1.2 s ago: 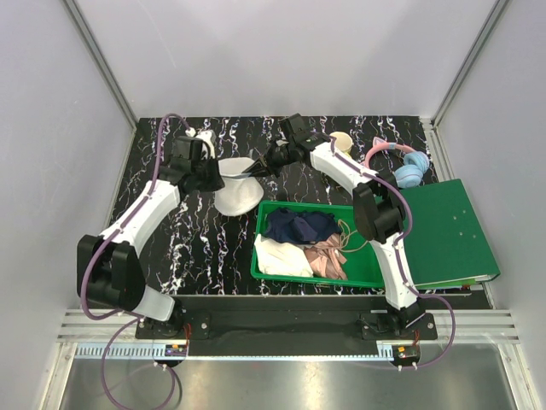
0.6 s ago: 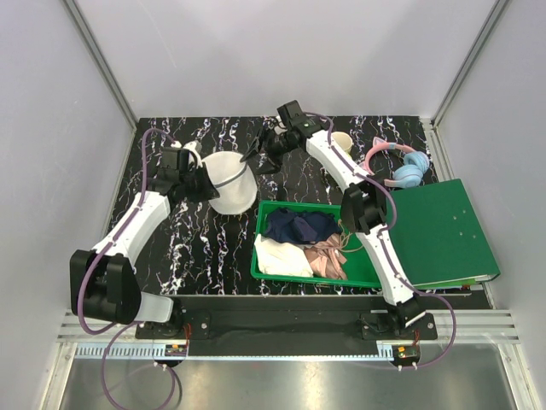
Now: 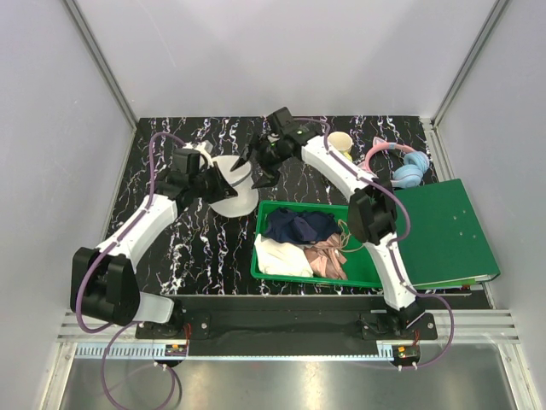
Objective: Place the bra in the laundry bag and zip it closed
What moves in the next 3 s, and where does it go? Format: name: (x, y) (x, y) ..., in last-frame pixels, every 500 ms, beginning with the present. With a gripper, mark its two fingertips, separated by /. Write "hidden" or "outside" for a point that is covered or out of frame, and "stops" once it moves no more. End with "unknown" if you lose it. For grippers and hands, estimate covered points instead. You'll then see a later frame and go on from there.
robot's left gripper: (236, 193)/(236, 193) (225, 194)/(225, 194) (222, 195)/(222, 195) (244, 194)/(244, 194) (236, 199)/(236, 199) (213, 196)/(228, 191) (230, 225)/(260, 227)
robot's right gripper: (234, 171)/(252, 187) (241, 174)/(241, 174) (243, 166)/(258, 180) (241, 167)/(257, 181) (248, 175)/(248, 175) (258, 167)/(279, 176) (303, 200)/(330, 203)

